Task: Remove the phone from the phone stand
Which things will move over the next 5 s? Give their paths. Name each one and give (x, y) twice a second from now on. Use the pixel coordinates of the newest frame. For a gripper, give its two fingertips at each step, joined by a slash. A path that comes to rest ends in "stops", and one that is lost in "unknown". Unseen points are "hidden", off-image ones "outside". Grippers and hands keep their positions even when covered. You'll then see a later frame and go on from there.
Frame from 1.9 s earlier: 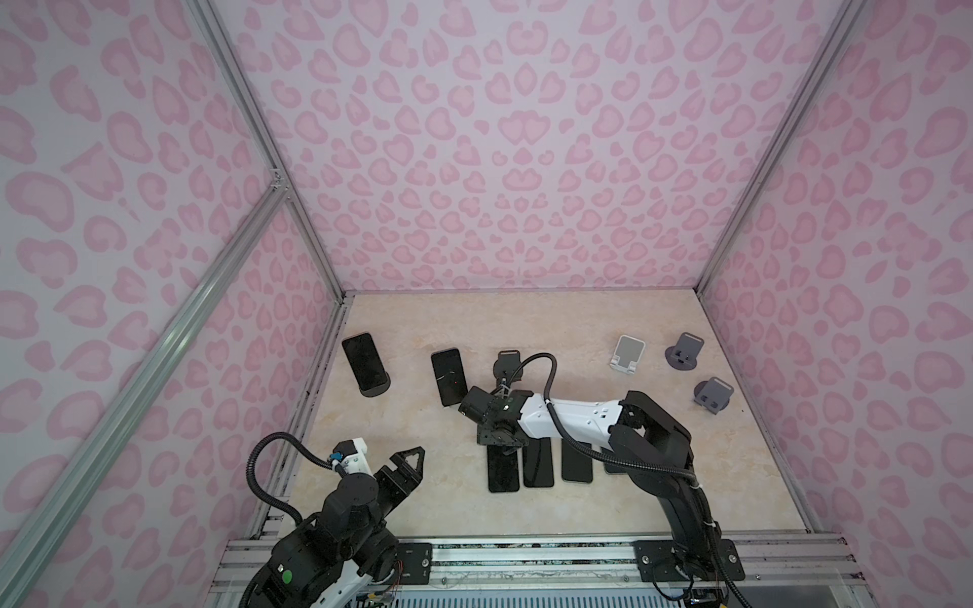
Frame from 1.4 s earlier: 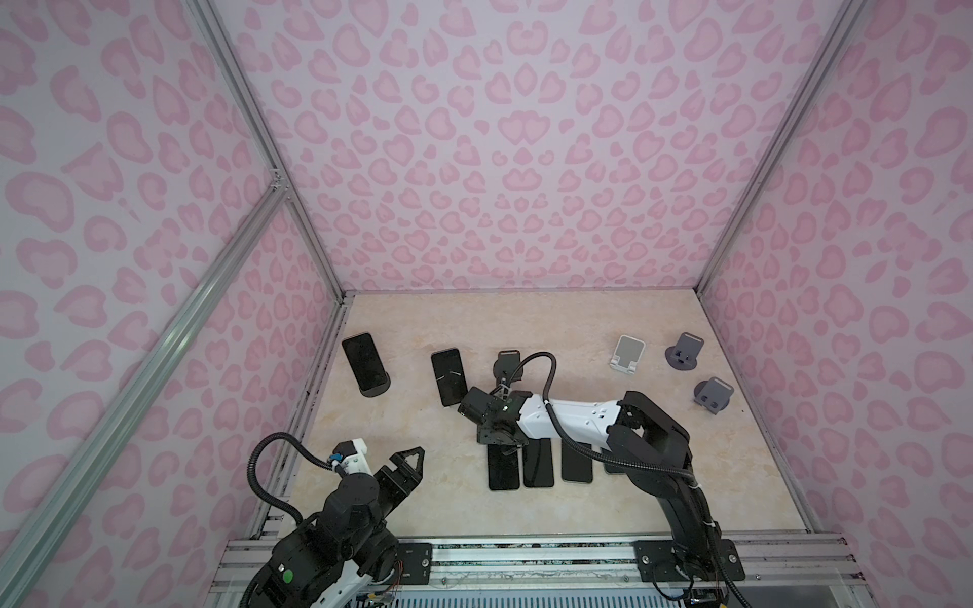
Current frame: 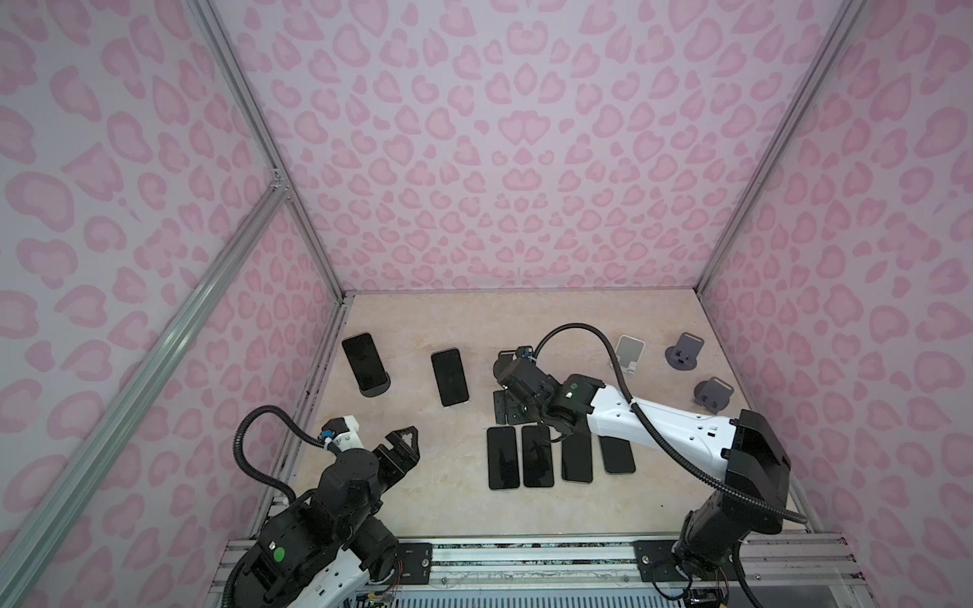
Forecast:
black smartphone: (450, 377) (450, 377) (450, 377) (450, 377) (450, 377) (450, 377) (450, 377) (449, 376) (447, 374) (444, 385) (439, 409)
robot's left gripper: (387, 453)/(416, 429) (392, 408)/(433, 388) (419, 364)/(461, 352) (431, 358)/(470, 347) (430, 362)/(467, 352) (431, 359)/(467, 350) (429, 361)/(463, 354) (433, 360)/(460, 354) (430, 357)/(458, 351) (426, 363)/(456, 358) (418, 388)/(450, 383)
robot's right gripper: (497, 404)/(535, 399) (535, 395)/(572, 392) (566, 383)/(602, 385) (582, 385)/(618, 389) (583, 387)/(620, 391) (583, 387)/(619, 392) (581, 388)/(617, 393) (580, 389)/(615, 393) (579, 389)/(614, 394) stops

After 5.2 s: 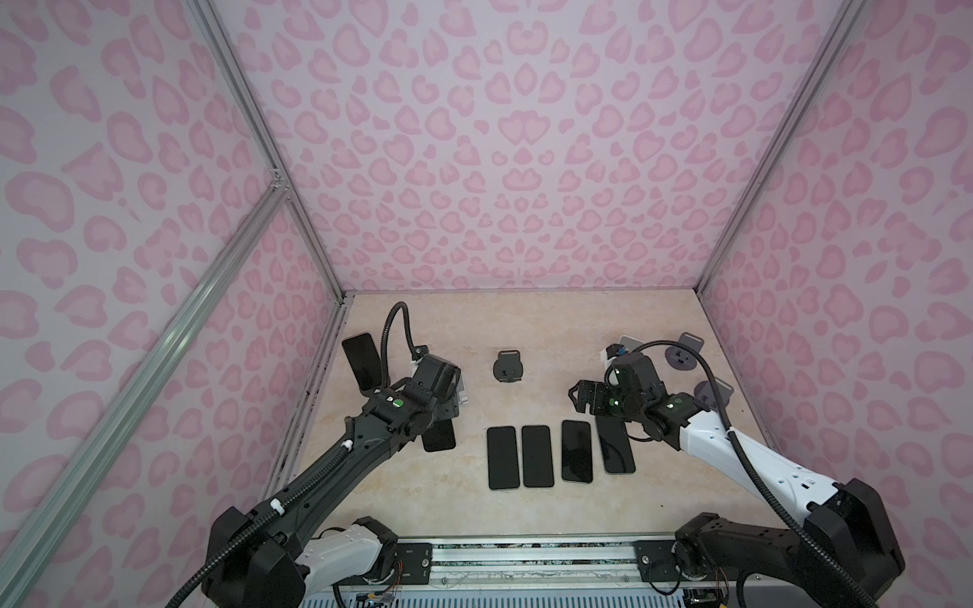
black smartphone: (436, 421) (446, 446) (456, 458) (457, 466) (462, 465) (466, 465) stops
robot's left gripper: (417, 400)/(449, 396) (432, 426)/(463, 423) (440, 438)/(471, 434) (442, 443)/(473, 440) (449, 439)/(479, 439) (454, 441)/(483, 441) (459, 435)/(487, 435) (457, 435)/(486, 434) (455, 435)/(485, 433) stops

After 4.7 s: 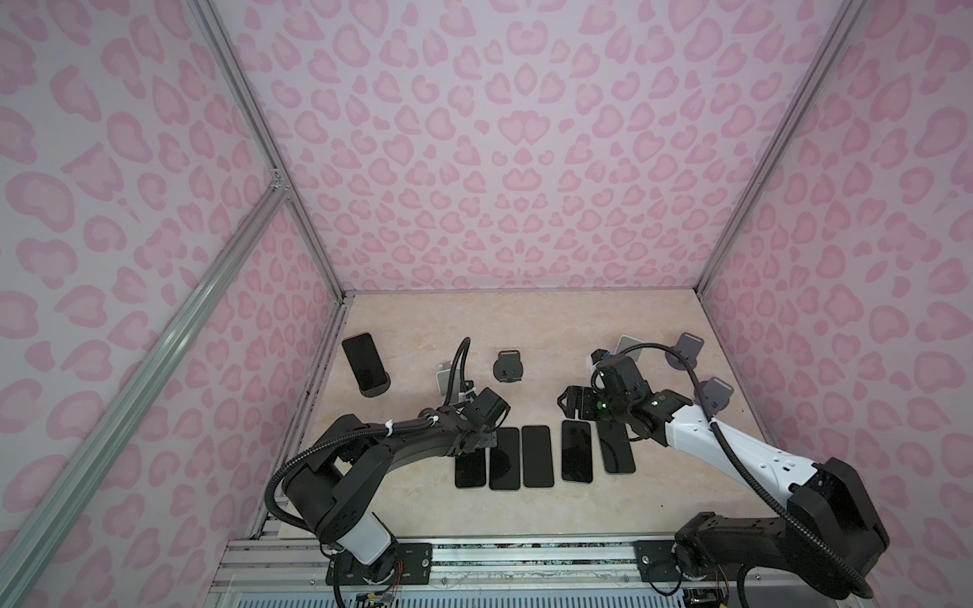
robot's left gripper: (455, 435)/(486, 433) (450, 430)/(489, 430) (430, 411)/(473, 407) (377, 430)/(420, 412) (354, 422)/(397, 397) (365, 395)/(406, 369) (355, 401)/(396, 375) (340, 402)/(386, 379) (331, 380)/(374, 362) (337, 357)/(377, 343) (338, 350)/(378, 338)
robot's right gripper: (558, 401)/(589, 404) (560, 393)/(591, 396) (568, 387)/(600, 390) (565, 395)/(596, 398) (574, 389)/(605, 394) (583, 382)/(616, 385) (597, 382)/(629, 381) (616, 377)/(650, 382) stops

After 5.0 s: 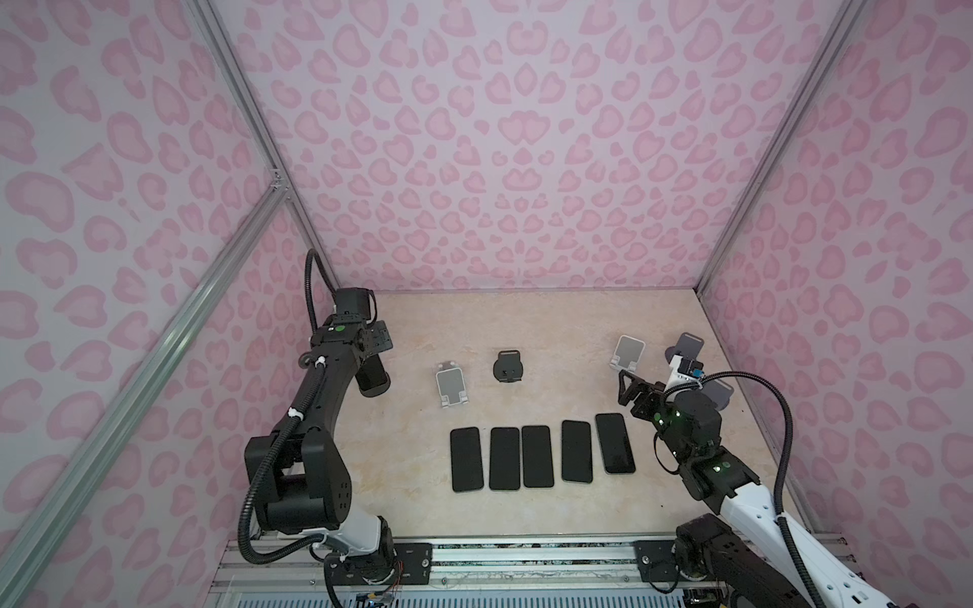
black smartphone: (363, 360) (363, 360) (363, 360) (363, 360) (363, 361) (363, 363) (363, 365) (364, 371) (370, 378) (379, 391) (393, 409)
robot's left gripper: (338, 350)/(378, 338) (339, 346)/(377, 335) (340, 347)/(378, 336) (341, 348)/(377, 338) (345, 345)/(374, 337) (343, 347)/(372, 339) (342, 353)/(372, 344) (341, 356)/(371, 347) (346, 365)/(377, 355) (357, 377)/(389, 368) (373, 395)/(405, 386)

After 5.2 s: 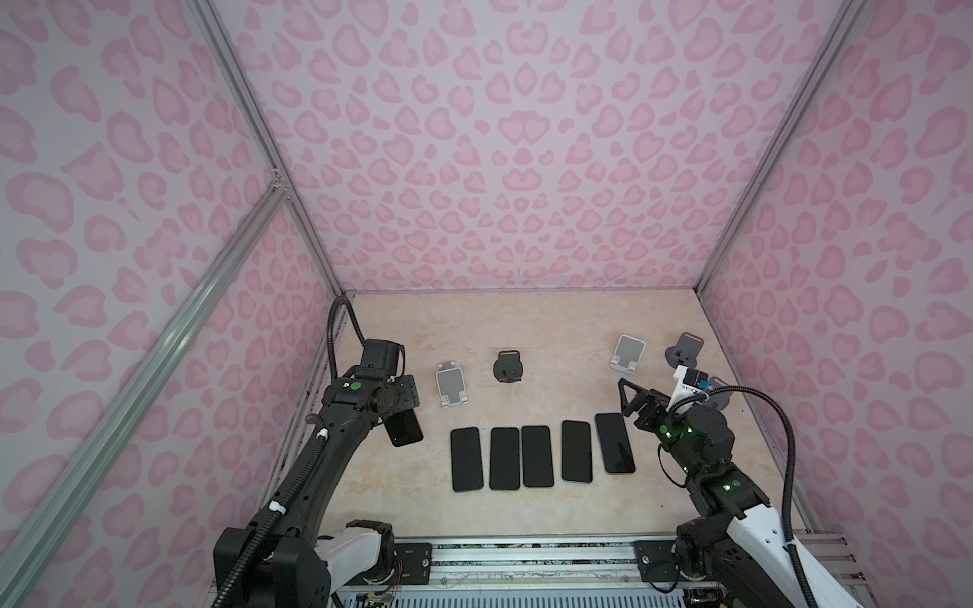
black smartphone: (400, 416) (409, 435) (417, 450) (423, 462) (427, 467) (432, 464) stops
robot's left gripper: (377, 402)/(409, 393) (390, 421)/(421, 414) (401, 426)/(432, 420) (407, 440)/(437, 435) (412, 445)/(442, 440) stops

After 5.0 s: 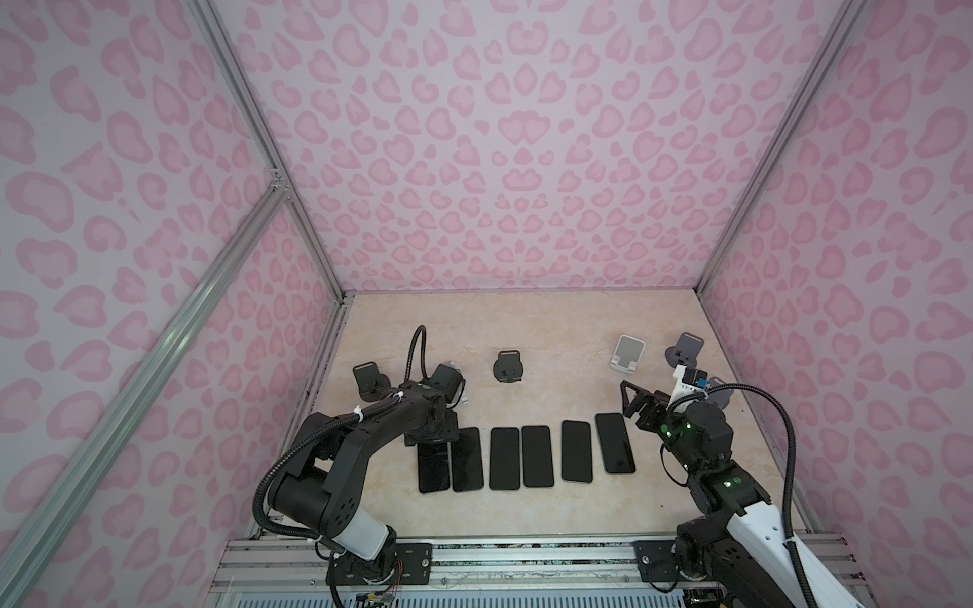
robot's left gripper: (416, 442)/(446, 440) (415, 442)/(446, 440) (413, 444)/(446, 440) (416, 450)/(452, 447) (415, 443)/(452, 438) (403, 386)/(445, 378) (363, 402)/(406, 388) (350, 422)/(392, 409) (347, 408)/(388, 396) (349, 407)/(390, 395) (362, 387)/(401, 380)
robot's right gripper: (623, 383)/(654, 392) (623, 382)/(655, 391) (623, 382)/(654, 391) (624, 380)/(655, 389) (624, 384)/(655, 393) (626, 371)/(660, 378) (641, 375)/(684, 379) (643, 379)/(686, 378) (642, 383)/(681, 383) (638, 377)/(676, 377) (638, 375)/(676, 374)

